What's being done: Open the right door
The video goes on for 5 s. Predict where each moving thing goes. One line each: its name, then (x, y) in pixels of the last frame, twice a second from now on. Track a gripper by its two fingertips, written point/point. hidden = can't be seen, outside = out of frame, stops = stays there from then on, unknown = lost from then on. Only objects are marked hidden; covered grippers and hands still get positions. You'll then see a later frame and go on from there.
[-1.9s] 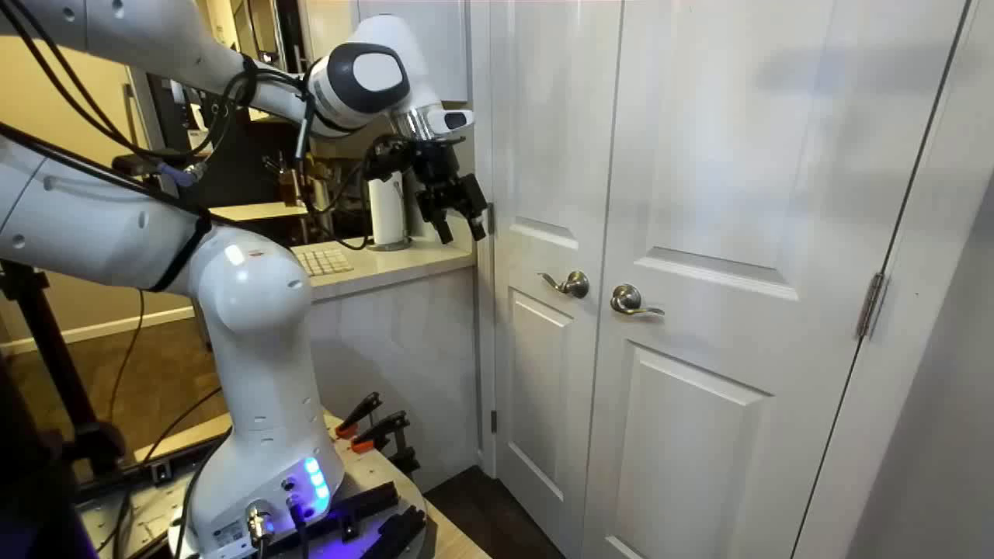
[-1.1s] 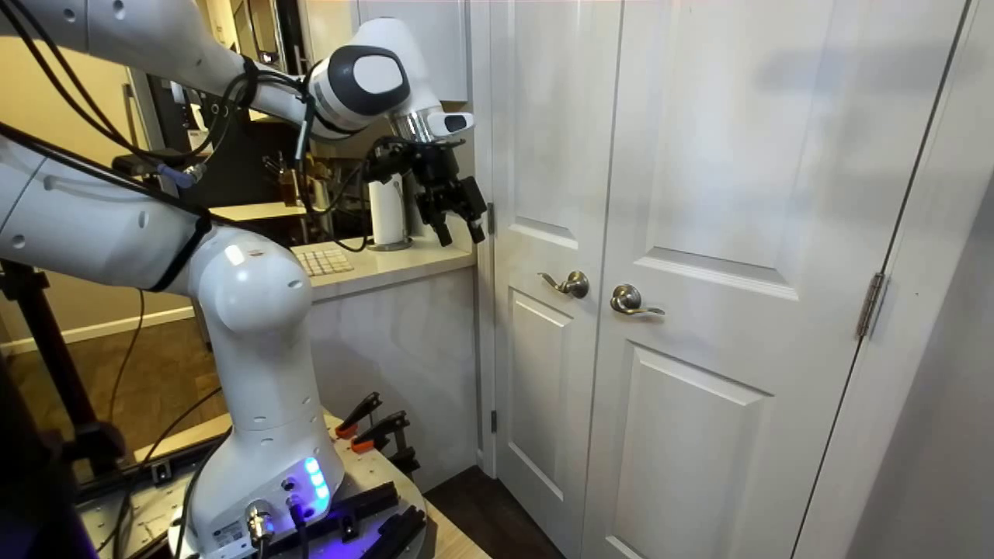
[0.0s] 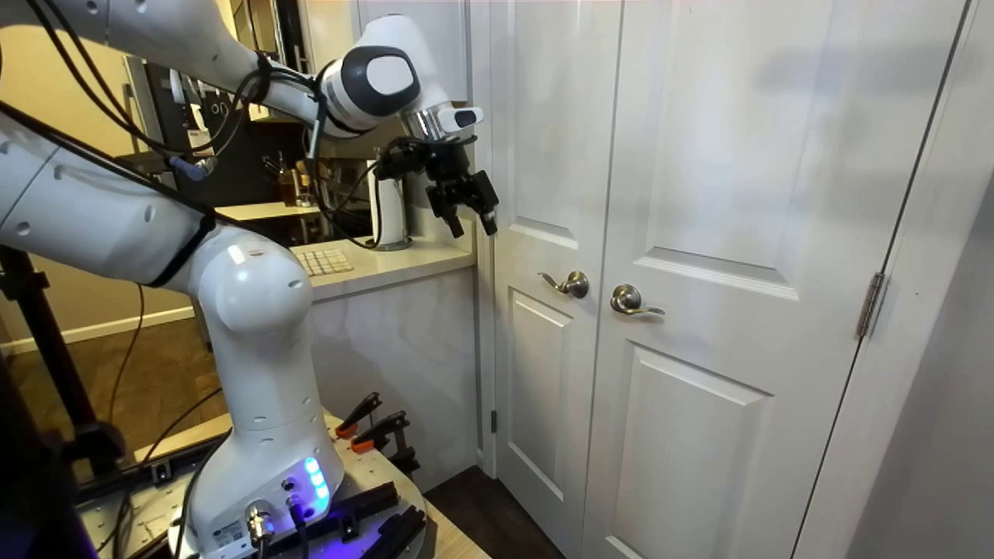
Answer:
gripper: (492, 234)/(462, 237) (509, 232)/(479, 233) (524, 233)/(491, 233) (527, 232)/(494, 233) (527, 232)/(494, 233) (527, 232)/(494, 233) (527, 232)/(494, 233) (514, 232)/(486, 233) (519, 226)/(498, 224) (523, 228)/(508, 225) (531, 243)/(523, 237)

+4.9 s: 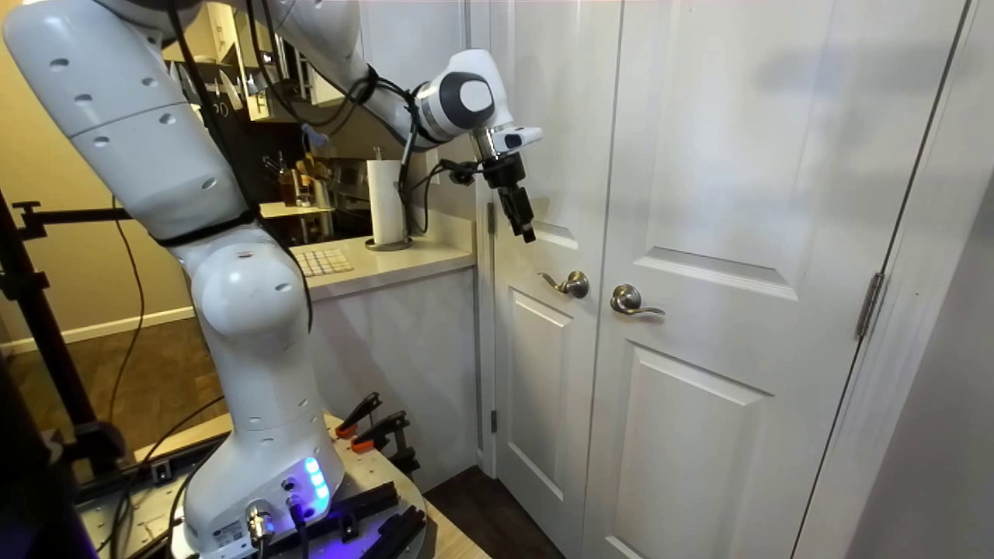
gripper: (530, 241)/(521, 235) (543, 258)/(542, 248) (553, 264)/(554, 254) (558, 267)/(561, 257) (573, 287)/(581, 276) (598, 300)/(611, 285) (617, 307)/(634, 291) (624, 314)/(642, 298) (629, 327)/(648, 311) (631, 338)/(651, 322) (623, 342)/(645, 326)

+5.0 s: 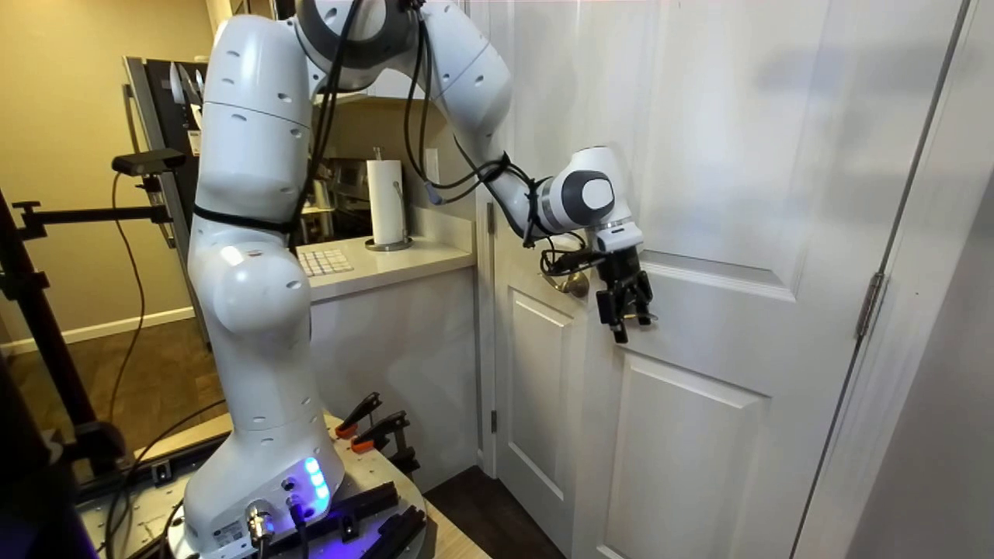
gripper: (623, 342)/(645, 326) (621, 349)/(641, 330) (631, 347)/(644, 325) (656, 292)/(664, 267) (656, 290)/(663, 265) (645, 291)/(652, 267) (621, 310)/(630, 287) (610, 322)/(621, 299) (606, 330)/(616, 306) (613, 335)/(622, 310) (618, 351)/(628, 325)

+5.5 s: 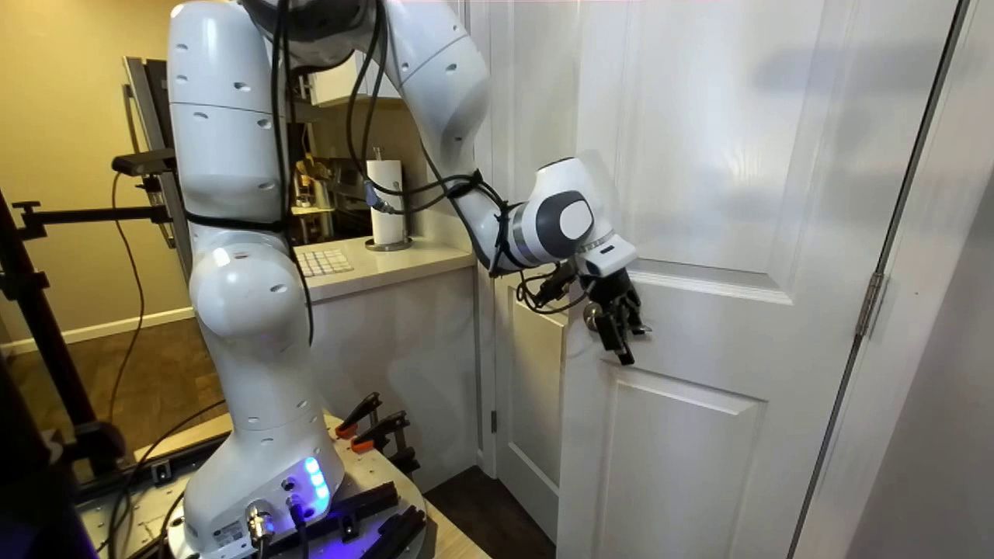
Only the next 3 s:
gripper: (629, 363)/(639, 335) (639, 378)/(653, 348) (644, 385)/(657, 355) (654, 389)/(662, 358) (704, 413)/(716, 377) (703, 398)/(719, 364) (707, 382)/(726, 353)

